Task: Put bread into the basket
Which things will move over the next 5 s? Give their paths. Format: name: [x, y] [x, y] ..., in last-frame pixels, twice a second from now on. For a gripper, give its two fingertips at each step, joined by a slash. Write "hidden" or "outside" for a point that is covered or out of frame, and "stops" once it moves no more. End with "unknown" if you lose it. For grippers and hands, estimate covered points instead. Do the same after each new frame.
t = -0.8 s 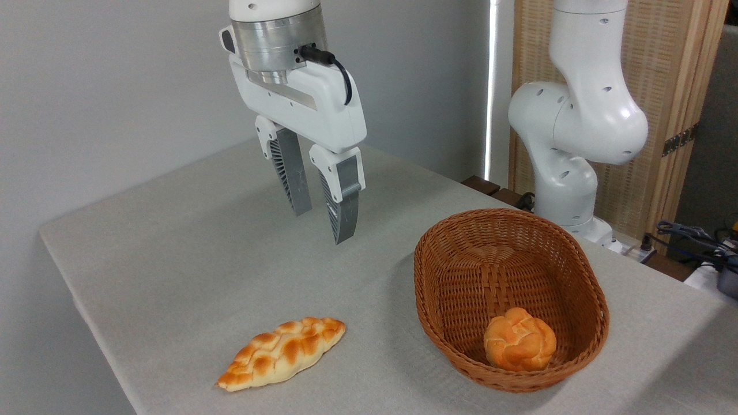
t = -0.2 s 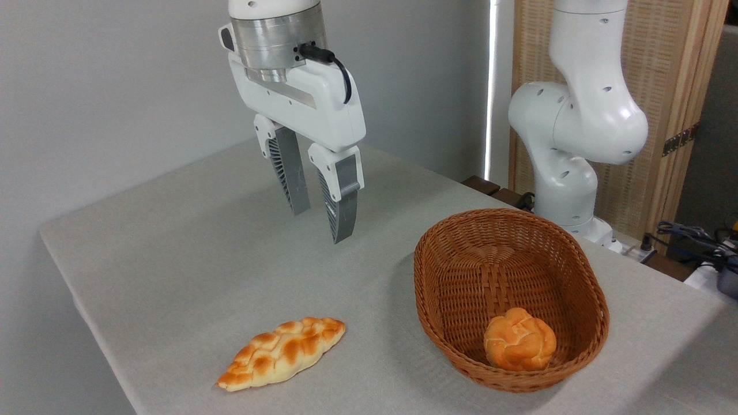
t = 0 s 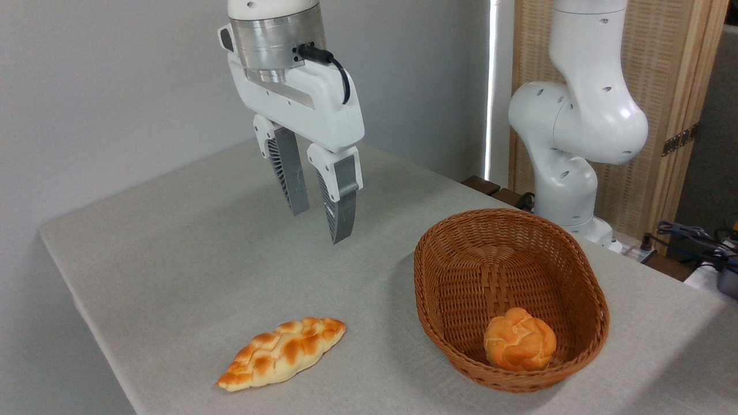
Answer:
long braided bread loaf: [281, 353] [281, 353] [281, 353] [281, 353] [281, 353] [281, 353] [281, 352] [294, 326] [382, 237] [485, 246] [484, 260]
robot gripper with grey fingers: [300, 212]/[340, 241] [268, 251]/[300, 284] [272, 310]/[304, 345] [272, 319]/[301, 354] [271, 327]/[300, 364] [273, 330]/[297, 359] [274, 332]/[295, 354] [289, 308]/[306, 325] [374, 219]/[390, 237] [478, 232]/[492, 249] [480, 242]/[498, 261]

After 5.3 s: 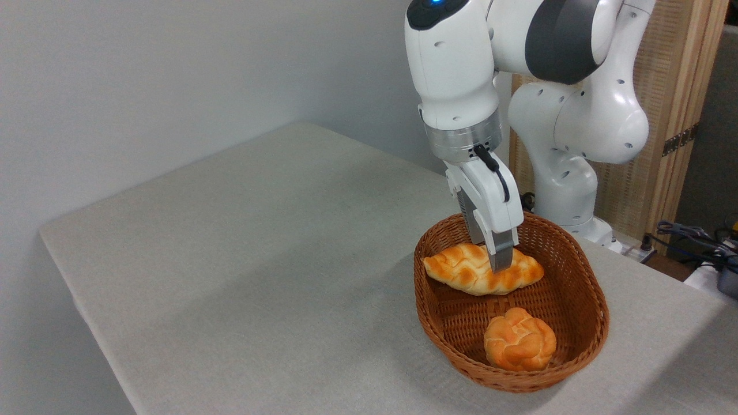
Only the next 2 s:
robot gripper with grey fingers: [482, 248]/[502, 269] [388, 202]/[419, 236] [336, 188]/[373, 225] [312, 196]/[352, 229] [288, 204]/[331, 233]

